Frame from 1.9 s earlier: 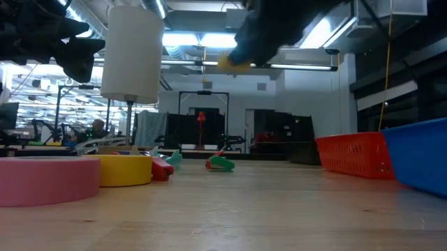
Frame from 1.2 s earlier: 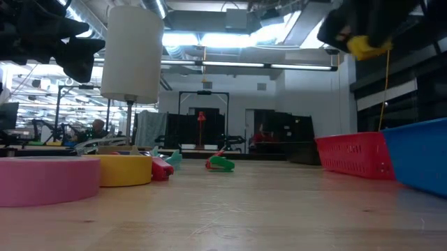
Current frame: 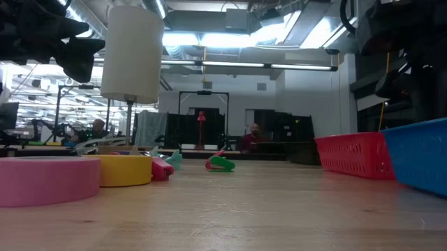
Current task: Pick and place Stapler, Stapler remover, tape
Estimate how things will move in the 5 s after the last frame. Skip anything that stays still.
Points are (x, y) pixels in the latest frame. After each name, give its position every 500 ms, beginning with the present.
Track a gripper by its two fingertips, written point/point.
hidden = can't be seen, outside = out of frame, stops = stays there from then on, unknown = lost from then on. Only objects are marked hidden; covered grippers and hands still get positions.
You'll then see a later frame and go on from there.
small green stapler: (221, 164) (221, 164) (221, 164) (221, 164) (221, 164) (221, 164) (221, 164) (221, 164) (221, 164) (231, 149) (252, 103)
robot's right gripper: outside/(435, 138) outside/(438, 140) (358, 45)/(334, 64) (296, 44)/(280, 51) (269, 29)/(257, 37) (249, 61)/(242, 64) (227, 111)/(221, 110) (218, 152)/(215, 149) (220, 169)/(218, 164) (232, 161)/(230, 160) (247, 105)/(244, 106)

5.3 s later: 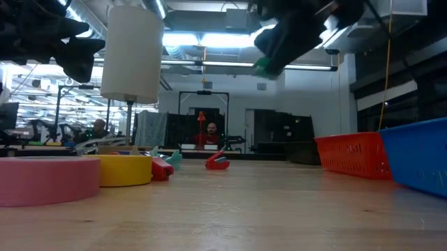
small green stapler: (267, 68) (317, 54) (377, 62) (429, 88) hidden hidden hidden hidden hidden hidden hidden
robot's right gripper: (270, 72)/(265, 74) (323, 52)/(316, 57) (388, 63)/(380, 68) outside outside (445, 129)/(424, 136) (376, 92)/(357, 103) (288, 76)/(275, 80) (253, 79)/(245, 79) (227, 104)/(223, 101) (218, 126)/(214, 122)

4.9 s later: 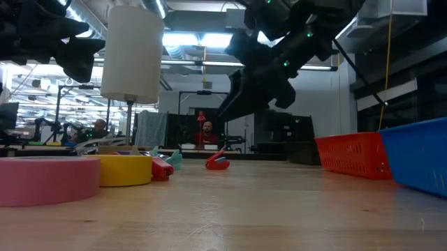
small rounded red stapler: (217, 162) (217, 162) (217, 162) (217, 162) (216, 134) (227, 93) (273, 73) (340, 69) (406, 66) hidden hidden
robot's right gripper: (219, 121)/(215, 118) (215, 145)/(211, 139) (214, 162)/(209, 157) (213, 163)/(212, 161) (211, 138)/(209, 137) (224, 90)/(222, 92) (256, 57)/(251, 62) (357, 46)/(348, 56) outside outside outside

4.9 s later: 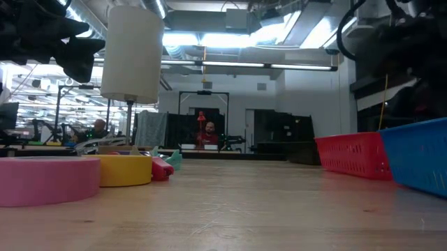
red stapler: (159, 168) (159, 168) (159, 168) (159, 168) (158, 168) (157, 168) (155, 167) (157, 158) (188, 119) (278, 78) (368, 37)
robot's right gripper: outside outside outside/(416, 93) (254, 36)/(240, 38) (188, 89)/(188, 89) (171, 145)/(177, 144) (151, 177)/(161, 171) (160, 175)/(162, 172) (181, 113)/(181, 114) (261, 38)/(259, 43) (381, 16)/(373, 27)

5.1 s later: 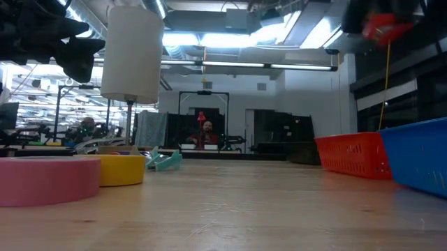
yellow tape roll: (110, 170) (110, 170) (110, 170) (110, 170) (110, 170) (110, 170) (110, 170) (111, 168) (112, 166) (113, 164) (157, 127)
robot's right gripper: (405, 22)/(397, 33) outside outside outside (445, 55)/(404, 89) (319, 80)/(291, 85) (247, 89)/(223, 75) (214, 92)/(188, 72) (142, 142)/(115, 117) (141, 176)/(125, 165) (176, 128)/(172, 127)

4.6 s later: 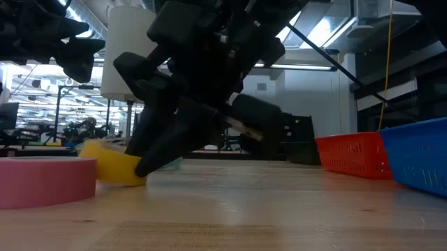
yellow tape roll: (113, 163) (168, 118) (222, 73) (268, 76) (302, 111) (315, 129) (317, 135) (316, 135) hidden hidden hidden
robot's right gripper: (144, 176)/(132, 168) (189, 108)/(186, 108) (232, 55)/(230, 56) (272, 75)/(271, 75) (300, 111)/(300, 111) (311, 129)/(312, 130) (311, 135)/(312, 135) (311, 135)/(312, 135) (314, 137)/(316, 137) (314, 137)/(317, 138) (290, 111)/(292, 113)

